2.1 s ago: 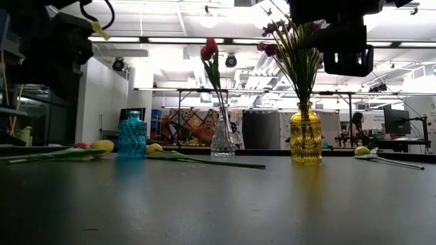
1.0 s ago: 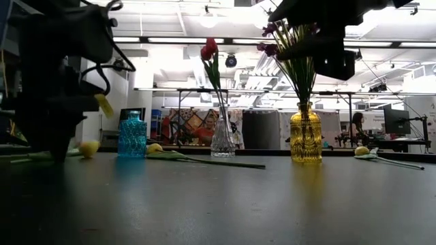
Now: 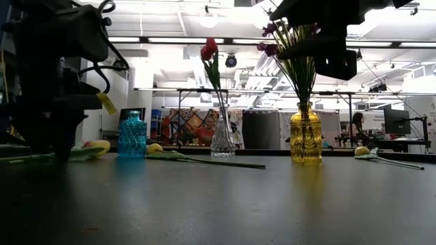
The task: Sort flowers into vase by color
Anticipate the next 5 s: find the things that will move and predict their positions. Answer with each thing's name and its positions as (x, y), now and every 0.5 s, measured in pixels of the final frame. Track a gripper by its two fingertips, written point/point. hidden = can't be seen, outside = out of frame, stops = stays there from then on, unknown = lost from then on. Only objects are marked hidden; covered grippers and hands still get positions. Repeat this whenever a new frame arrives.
yellow tulip: (69, 154) (90, 98) (110, 42) (141, 20) (145, 40) (145, 44) (143, 56) (146, 60) (149, 66) (153, 74) (155, 76)
left gripper: (64, 161)/(50, 157) (89, 102)/(80, 98) (114, 43)/(110, 40) (147, 17)/(144, 14) (150, 33)/(147, 30) (149, 36)/(146, 33) (148, 50)/(144, 47) (152, 56)/(146, 51) (144, 36)/(139, 33) (133, 10)/(128, 9) (129, 2)/(125, 0)
right gripper: (278, 56)/(268, 18) (278, 56)/(268, 20) (277, 57)/(268, 21) (269, 64)/(260, 31) (266, 66)/(258, 33) (266, 67)/(256, 35) (266, 67)/(256, 35) (266, 66)/(257, 33) outside outside (223, 81)/(208, 76)

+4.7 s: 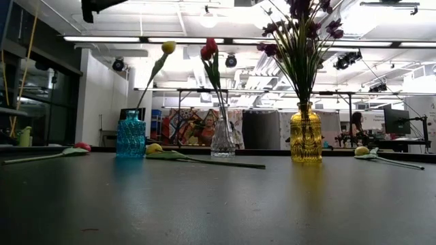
yellow tulip: (193, 159) (193, 159) (193, 159) (193, 159) (193, 159) (192, 159) (186, 161) (183, 162) (183, 162) (183, 163) (175, 147)
right gripper: outside (223, 81)/(208, 76) (168, 131)/(145, 127) (173, 140)/(159, 136) (174, 144)/(158, 140) (182, 153)/(163, 154) (173, 134)/(164, 133) (159, 117)/(156, 115) (170, 136)/(150, 130) (178, 157)/(155, 157) (178, 145)/(170, 145)

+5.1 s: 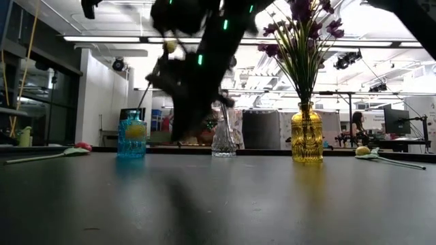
yellow tulip: (174, 143) (172, 20) hidden hidden hidden hidden hidden (127, 11) (131, 36) (141, 50) (142, 59)
left gripper: outside outside outside outside outside outside outside outside (134, 37)/(133, 34) (144, 52)/(142, 50) (143, 59)/(142, 54)
right gripper: (177, 142)/(173, 141) (168, 23)/(163, 21) outside outside outside outside outside outside outside outside outside

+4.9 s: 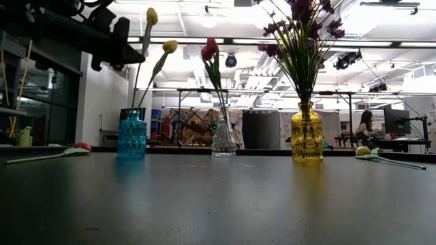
yellow tulip: (143, 55) (139, 73) (137, 83) stops
yellow glass vase: (306, 135) (306, 135) (306, 135) (306, 135) (306, 135) (306, 135) (306, 135) (302, 135) (296, 135) (291, 135) (290, 135)
purple flower bouquet: (301, 51) (301, 51) (301, 51) (301, 51) (301, 51) (301, 51) (300, 51) (295, 52) (288, 52) (281, 53) (282, 53)
left gripper: (145, 61)/(143, 57) (134, 54)/(136, 42) (125, 29)/(125, 8) (124, 24)/(123, 3) stops
right gripper: outside outside outside outside outside outside (341, 129)/(337, 128) (349, 132)/(344, 131) (358, 135)/(354, 134) (368, 139)/(364, 137) (374, 142)/(364, 141)

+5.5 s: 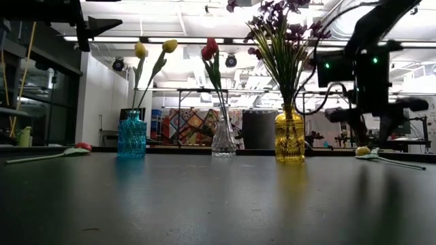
yellow tulip: (381, 158) (382, 155) (383, 152) (377, 133) (350, 64) hidden hidden (124, 3) (129, 35) (132, 45) (133, 50)
left gripper: (123, 22)/(121, 0) (123, 23)/(121, 0) (123, 23)/(121, 1) (123, 24)/(121, 1) (123, 24)/(121, 1) (123, 24)/(121, 1) (116, 0)/(109, 0) outside outside outside outside
right gripper: (380, 146)/(364, 145) (379, 146)/(367, 146) (377, 147)/(370, 147) (372, 130)/(367, 130) (354, 60)/(349, 59) outside outside outside (127, 15)/(130, 17) (130, 24)/(134, 25) (130, 29)/(134, 30)

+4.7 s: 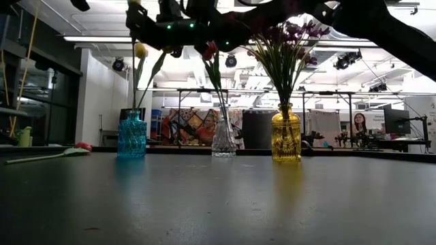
yellow tulip: (134, 49) (133, 50) (119, 69) stops
left gripper: outside outside outside outside outside outside outside (72, 105)/(48, 102) (67, 133)/(46, 134) (63, 154)/(45, 152) (58, 158)/(52, 156)
right gripper: (131, 27)/(135, 29) (130, 30)/(134, 31) (121, 37)/(135, 46) outside outside outside outside outside outside outside outside

